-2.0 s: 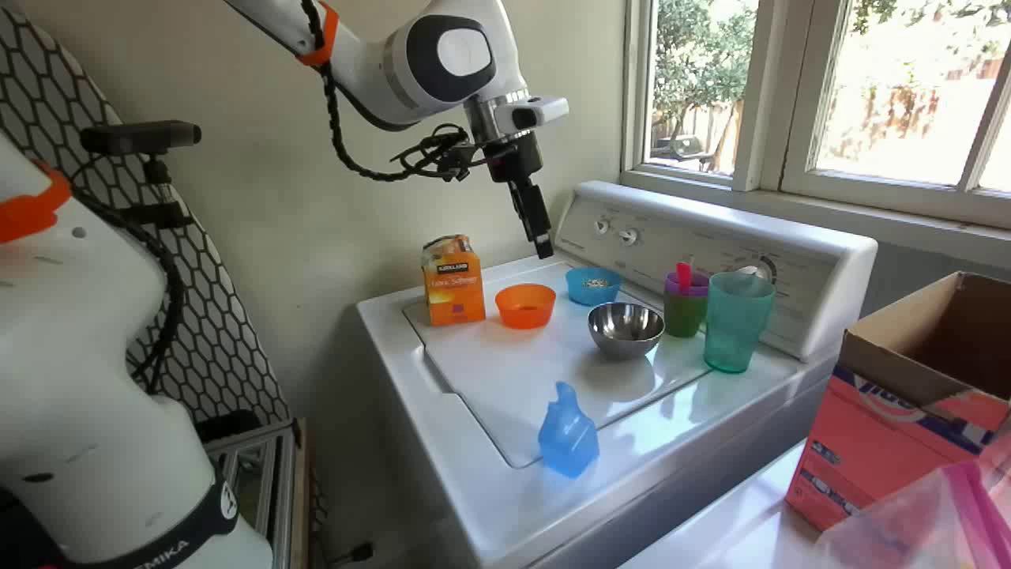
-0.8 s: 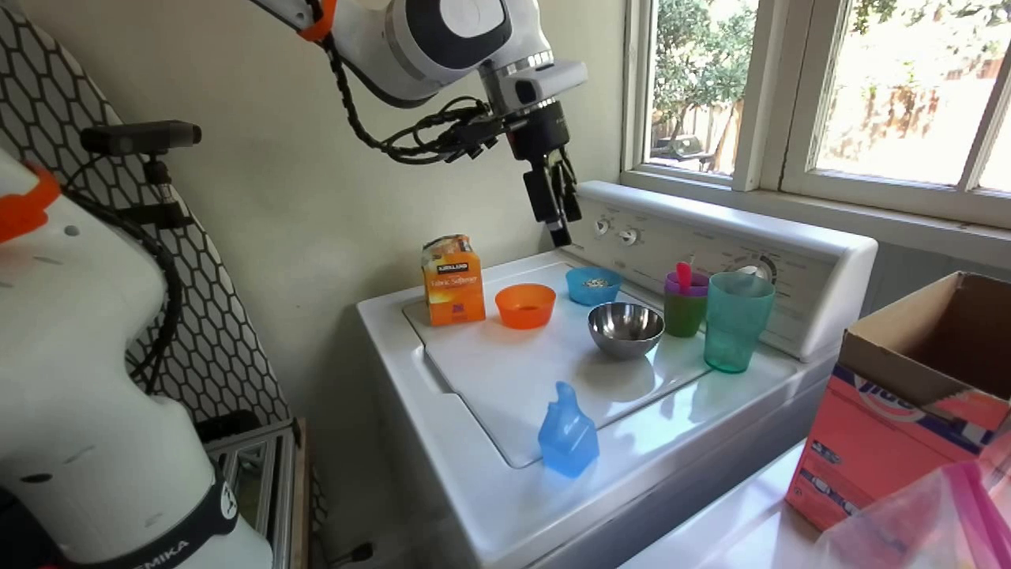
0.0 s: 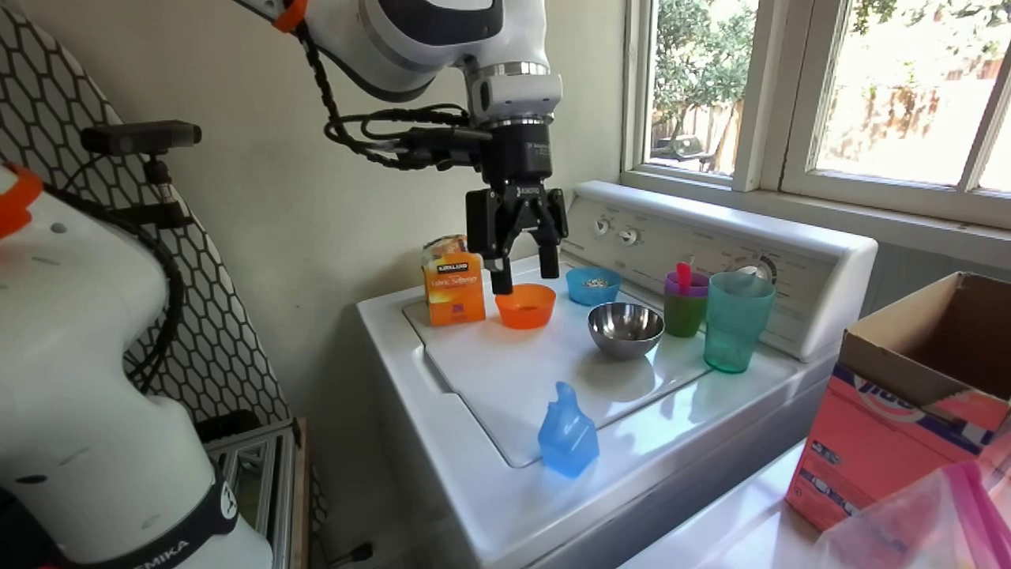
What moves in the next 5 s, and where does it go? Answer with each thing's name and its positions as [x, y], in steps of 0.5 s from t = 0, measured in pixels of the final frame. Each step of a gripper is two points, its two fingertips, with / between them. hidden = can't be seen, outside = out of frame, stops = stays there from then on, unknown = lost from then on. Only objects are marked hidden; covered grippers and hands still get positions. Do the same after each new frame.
blue plastic scoop: [567, 433] [567, 433] [567, 433] [567, 433] [567, 433] [567, 433] [565, 435] [564, 436] [564, 433] [570, 417] [614, 381]
black two-finger gripper: [502, 294]/[550, 278] [523, 303]/[563, 284] [552, 342]/[586, 308] [541, 380]/[583, 342] [530, 410]/[578, 370] [534, 417]/[577, 376] [538, 419]/[570, 388] [543, 422]/[564, 401] [550, 415]/[562, 404] [563, 385]/[573, 377] [597, 335]/[607, 329]

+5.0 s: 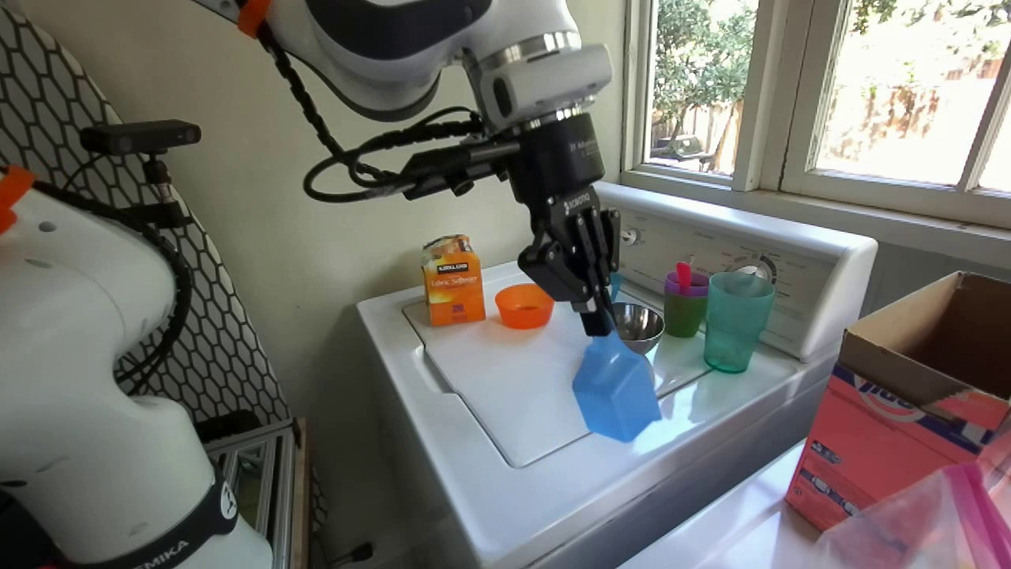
blue plastic scoop: [614, 381] [655, 345] [719, 286] [784, 280] [831, 259] [908, 281] [990, 309] hidden hidden hidden hidden
black two-finger gripper: [597, 335]/[607, 329] [627, 291]/[642, 283] [679, 224]/[697, 215] [752, 187]/[768, 176] [802, 163]/[815, 152] outside outside outside outside outside outside

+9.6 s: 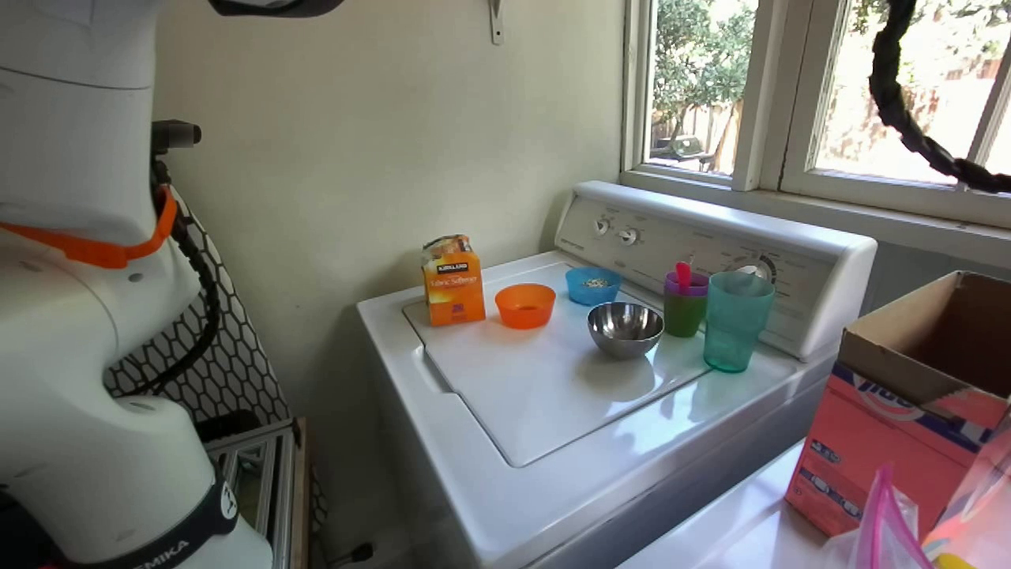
clear zip bag with pink seal: [918, 536] [917, 535] [917, 535] [912, 532] [918, 533] [937, 541] [934, 536] [940, 532] [942, 528] [948, 534] [955, 542]

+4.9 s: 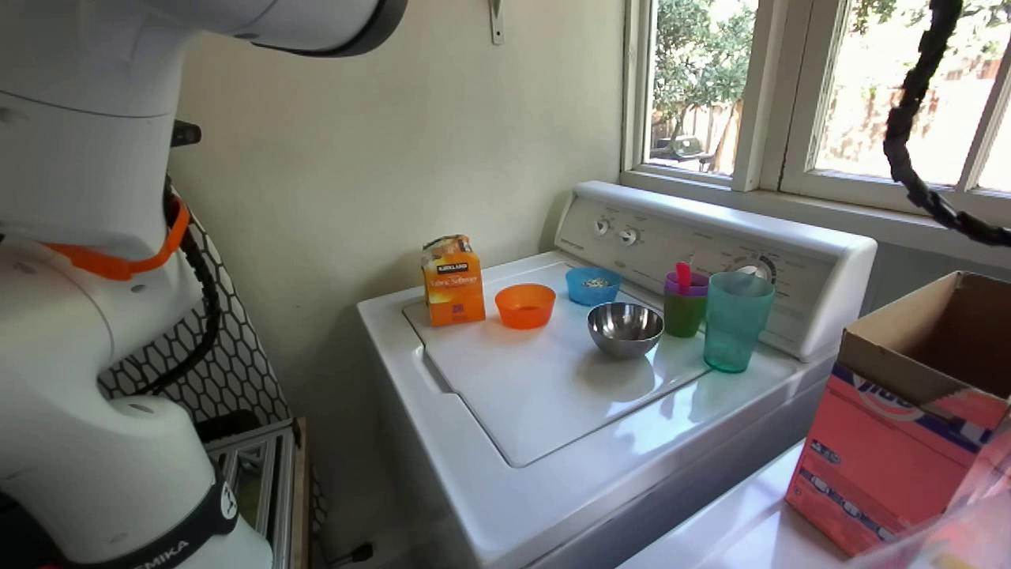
clear zip bag with pink seal: [956, 544] [947, 533] [938, 522] [960, 533] [965, 542] [934, 538] [923, 520] [888, 549] [938, 560] [913, 540] [888, 521]
black two-finger gripper: outside outside outside outside outside outside outside [971, 567]/[992, 567] outside outside [987, 537]/[1005, 544]

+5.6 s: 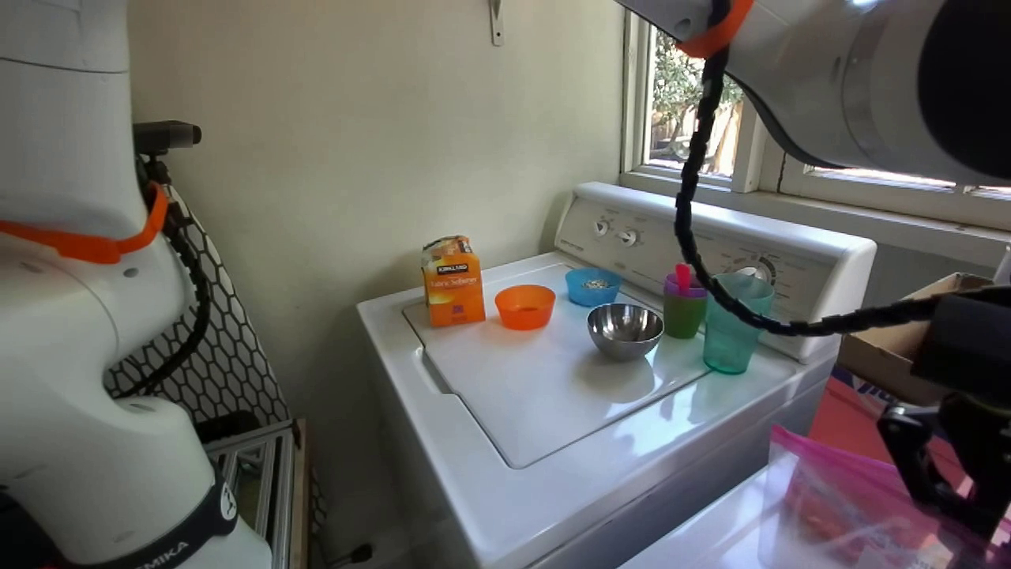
clear zip bag with pink seal: [870, 518] [883, 519] [888, 525] [877, 523] [864, 520] [843, 512] [841, 509] [846, 506] [843, 510] stops

